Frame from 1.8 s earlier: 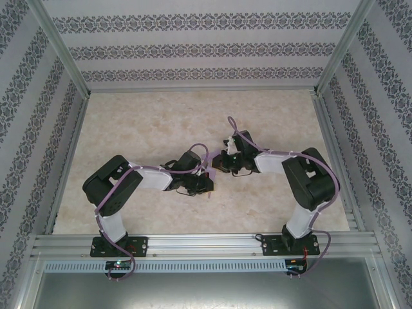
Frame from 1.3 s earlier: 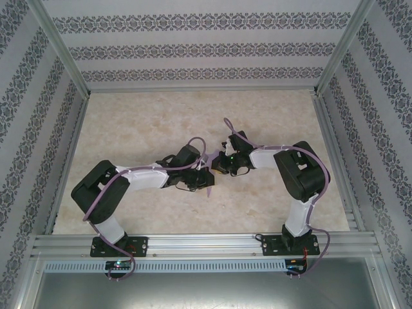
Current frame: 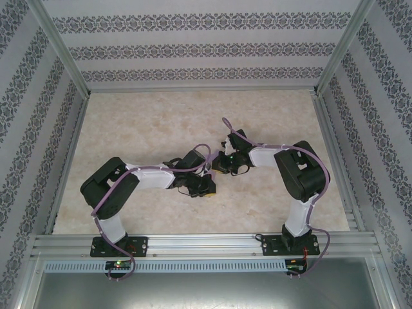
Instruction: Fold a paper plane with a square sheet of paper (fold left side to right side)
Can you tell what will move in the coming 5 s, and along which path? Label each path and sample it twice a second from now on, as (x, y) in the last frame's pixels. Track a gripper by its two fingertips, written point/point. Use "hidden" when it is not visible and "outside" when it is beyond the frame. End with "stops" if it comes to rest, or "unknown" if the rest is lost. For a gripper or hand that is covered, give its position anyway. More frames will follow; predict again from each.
robot's left gripper: (214, 194)/(216, 193) (214, 194)/(215, 194) (212, 196)/(213, 195) (211, 196)/(211, 196) (212, 192)/(213, 191) (211, 194)/(212, 194) (209, 196)/(210, 196) (204, 196)/(206, 196) (179, 173)/(188, 171) (163, 172)/(175, 168) (160, 174)/(173, 170)
robot's right gripper: (213, 169)/(213, 169) (213, 169)/(214, 169) (214, 169)/(214, 170) (214, 170)/(214, 170) (214, 170)/(214, 170) (214, 170)/(214, 170) (214, 170)/(215, 170) (214, 164)/(218, 165) (219, 161)/(229, 163) (208, 169)/(219, 169) (217, 170)/(217, 170)

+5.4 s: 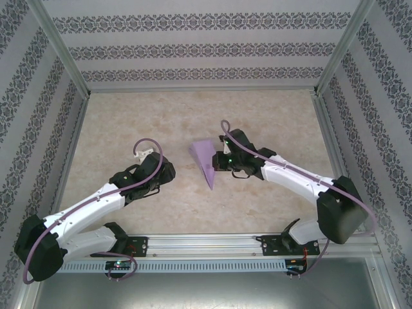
purple paper plane: (204, 158) (220, 173) stops
robot's left gripper: (157, 174)/(170, 169) (157, 172)/(170, 168) (166, 172)/(180, 167) (181, 171)/(194, 167) (182, 171)/(194, 167) (196, 168)/(206, 165) (208, 173)/(219, 168) (205, 178)/(215, 173) (205, 178)/(215, 174) (208, 174)/(218, 169) (209, 174)/(215, 172)
robot's right gripper: (214, 162)/(214, 162) (229, 171)/(235, 172) (222, 183)/(229, 182) (222, 187)/(227, 187) (220, 187)/(227, 187) (220, 184)/(227, 184) (227, 174)/(236, 175) (225, 176)/(234, 177) stops

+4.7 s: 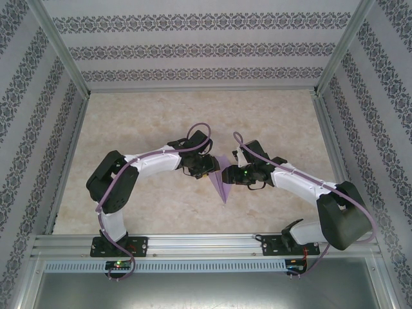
purple paper plane: (221, 174) (221, 174) (220, 174) (219, 174) (218, 174) (217, 174) (217, 173) (217, 173) (217, 155) (218, 127) (218, 125)
robot's left gripper: (208, 174)/(217, 171) (208, 175)/(212, 173) (205, 176)/(209, 174) (204, 177)/(208, 176) (204, 177)/(208, 176) (204, 177)/(208, 176) (204, 177)/(208, 176) (195, 170)/(202, 167) (155, 161)/(171, 155) (135, 169)/(159, 163) (135, 169)/(159, 164)
robot's right gripper: (223, 179)/(232, 180) (222, 178)/(231, 178) (216, 185)/(225, 184) (216, 188)/(224, 187) (215, 186)/(224, 184) (217, 190)/(224, 189) (218, 191)/(224, 189) (220, 190)/(224, 189) (222, 174)/(222, 174) (221, 136)/(221, 136) (221, 139)/(223, 139)

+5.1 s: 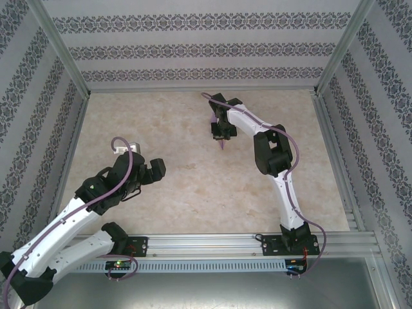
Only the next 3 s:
robot's left gripper: (136, 169)/(160, 164) (138, 170)/(162, 165) (134, 169)/(158, 162) (111, 158)/(134, 147) (112, 159)/(136, 156) (116, 147)/(139, 145) (120, 147)/(142, 146)
robot's right gripper: (221, 139)/(223, 139) (222, 141)/(225, 141) (223, 137)/(230, 137) (254, 134)/(276, 134) (276, 155)/(299, 159) (268, 141)/(290, 143) (267, 139)/(289, 140)

